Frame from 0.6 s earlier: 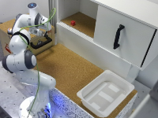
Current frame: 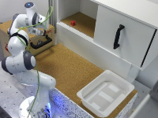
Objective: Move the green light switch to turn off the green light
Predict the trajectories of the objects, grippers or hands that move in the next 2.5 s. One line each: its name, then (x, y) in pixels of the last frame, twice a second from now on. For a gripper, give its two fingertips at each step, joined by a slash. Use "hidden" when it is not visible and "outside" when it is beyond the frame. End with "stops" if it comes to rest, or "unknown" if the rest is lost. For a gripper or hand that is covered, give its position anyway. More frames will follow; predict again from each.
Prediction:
gripper: (44, 30)/(35, 28) (32, 28)/(23, 28) (24, 27)/(15, 28) (20, 30)/(17, 30) (20, 33)/(20, 33) (21, 31)/(21, 31)

